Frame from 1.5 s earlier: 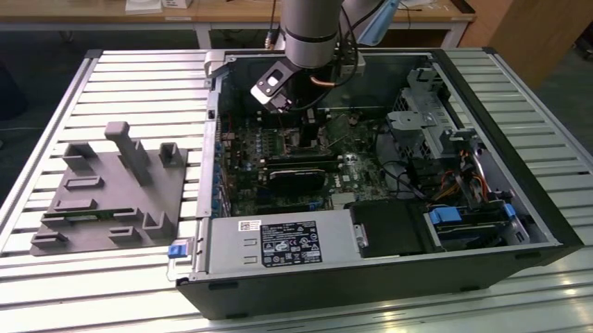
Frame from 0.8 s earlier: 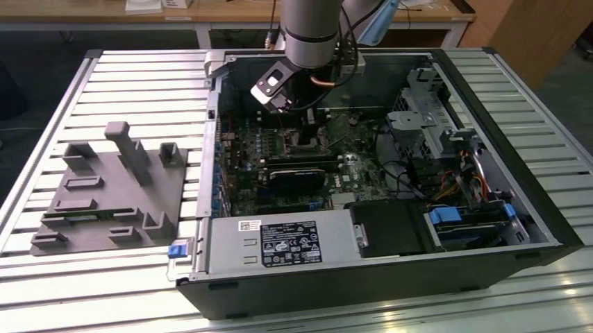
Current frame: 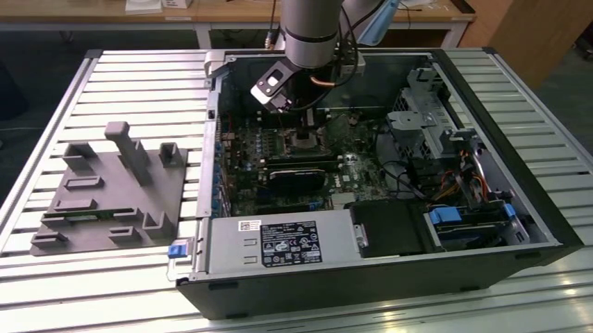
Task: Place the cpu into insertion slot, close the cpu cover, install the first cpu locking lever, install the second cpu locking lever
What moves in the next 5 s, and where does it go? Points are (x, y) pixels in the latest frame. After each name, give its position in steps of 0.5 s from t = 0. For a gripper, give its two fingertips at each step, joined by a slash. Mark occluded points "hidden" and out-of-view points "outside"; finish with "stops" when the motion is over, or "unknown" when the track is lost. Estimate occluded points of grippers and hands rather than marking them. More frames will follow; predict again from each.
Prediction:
gripper: (304, 143)/(303, 139) (304, 141)/(304, 141) (304, 141)/(304, 141) (306, 141)/(306, 141) (307, 140)/(307, 140) (308, 136)/(308, 136) (308, 132)/(308, 132) stops

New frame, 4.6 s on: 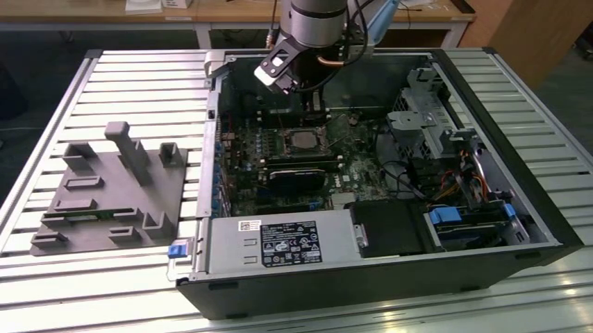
gripper: (309, 129)/(309, 129) (309, 128)/(309, 128) (309, 126)/(309, 125) (310, 122)/(310, 122) (310, 119)/(310, 119) (310, 119)/(310, 119) (317, 119)/(317, 119) (326, 118)/(326, 118) (335, 118)/(335, 118) (344, 117)/(343, 117) (345, 117)/(345, 117)

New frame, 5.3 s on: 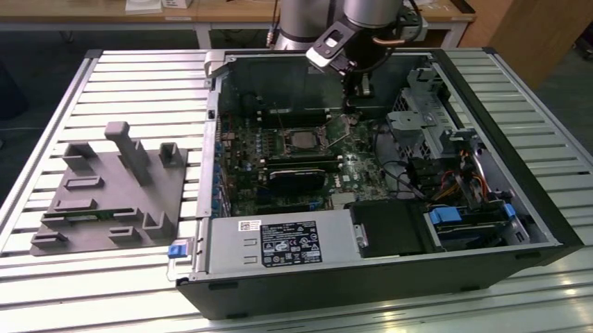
gripper: (347, 117)/(347, 117) (354, 117)/(354, 117) (358, 117)/(358, 116) (358, 117)/(358, 117) (357, 120)/(357, 120) (357, 123)/(357, 123) (357, 126)/(357, 126) stops

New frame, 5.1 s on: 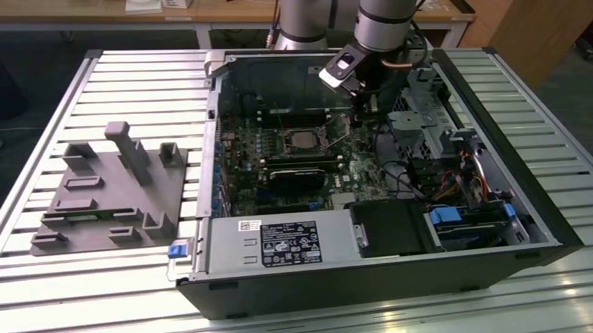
metal CPU socket cover: (336, 130) (334, 128) (330, 127) (323, 127) (314, 133) (305, 140) stops
gripper: (354, 130)/(354, 130) (350, 130)/(350, 130) (344, 130)/(344, 130) (337, 131)/(336, 131) (330, 131)/(330, 131) (325, 132)/(325, 131) (321, 132)/(321, 132) (316, 134)/(316, 133) (312, 135)/(312, 135) stops

